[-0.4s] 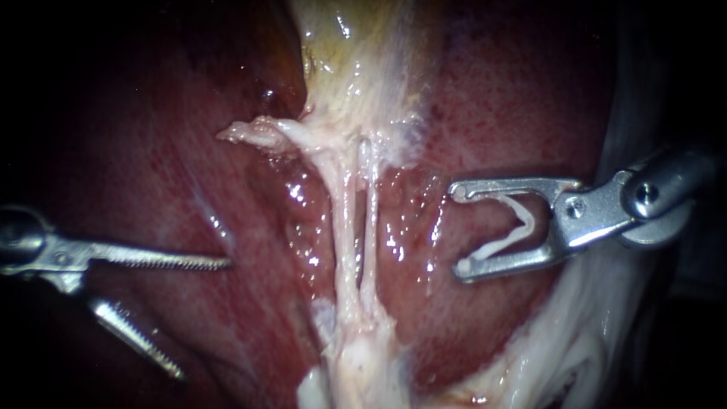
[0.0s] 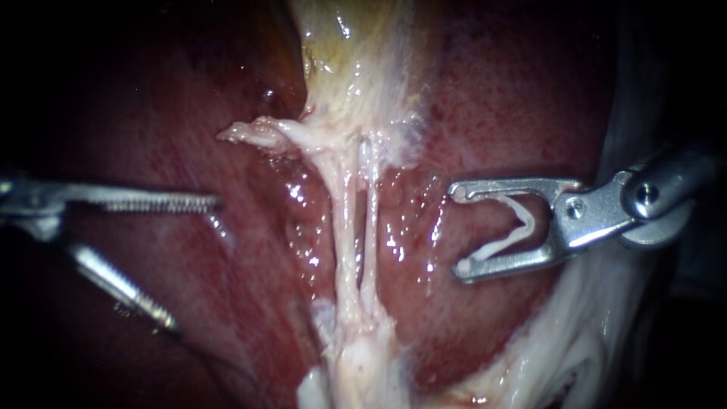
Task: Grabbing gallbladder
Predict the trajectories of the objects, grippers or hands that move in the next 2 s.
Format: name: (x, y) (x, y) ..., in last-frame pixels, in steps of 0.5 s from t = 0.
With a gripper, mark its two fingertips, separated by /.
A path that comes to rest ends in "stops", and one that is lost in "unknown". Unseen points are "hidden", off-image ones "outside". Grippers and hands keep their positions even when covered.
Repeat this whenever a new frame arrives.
yellowish gallbladder: (354, 82) (354, 82) (354, 82) (352, 80) (343, 70)
left gripper: (219, 203)/(175, 327) (243, 56)/(232, 185) (277, 107)/(270, 168) (279, 116)/(275, 132) (257, 82)/(253, 102)

